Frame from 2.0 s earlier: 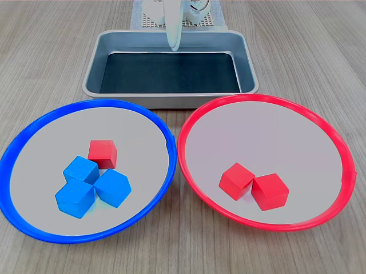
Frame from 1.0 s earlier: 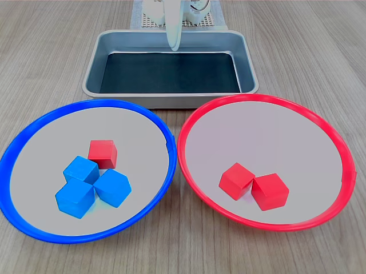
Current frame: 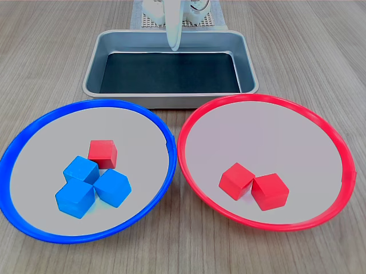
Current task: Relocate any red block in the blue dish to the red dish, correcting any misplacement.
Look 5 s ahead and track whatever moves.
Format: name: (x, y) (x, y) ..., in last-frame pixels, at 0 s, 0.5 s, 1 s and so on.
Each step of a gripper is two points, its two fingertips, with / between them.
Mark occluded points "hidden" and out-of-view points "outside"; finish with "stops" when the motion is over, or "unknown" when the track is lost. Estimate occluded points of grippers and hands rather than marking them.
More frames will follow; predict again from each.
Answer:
red cube: (103, 154) (103, 154) (103, 154) (103, 154) (103, 154) (103, 154) (103, 154) (103, 154) (101, 154) (105, 145) (114, 130)
white robot gripper: (175, 50)/(173, 46) (175, 50)/(173, 46) (172, 48)/(170, 44) (157, 28)/(156, 24) (120, 53)/(128, 52) (96, 112)/(114, 113) (91, 134)/(135, 138) (82, 145)/(125, 152) (81, 150)/(121, 158) (86, 143)/(124, 153) (95, 127)/(132, 140)

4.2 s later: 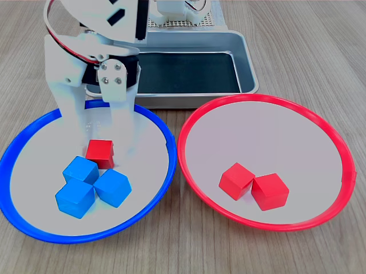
red cube: (100, 154) (109, 139) (118, 124) (126, 110) (170, 121) (215, 132) (252, 141) (260, 147) (260, 164) stops
white robot gripper: (81, 152)/(120, 160) (90, 137)/(128, 148) (99, 121)/(136, 135) (108, 106)/(144, 123) (156, 116)/(183, 135) (204, 125)/(222, 148) (245, 132)/(256, 158) (250, 132)/(265, 160) (246, 121)/(264, 147) (229, 61)/(221, 69) (185, 29)/(182, 21)

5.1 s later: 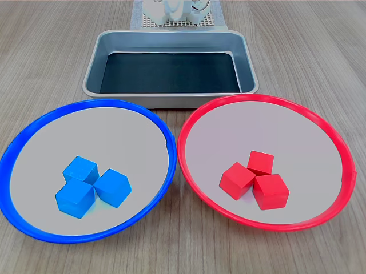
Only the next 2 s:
white robot gripper: (177, 23)/(174, 11) (177, 39)/(175, 32) (178, 51)/(176, 46) stops

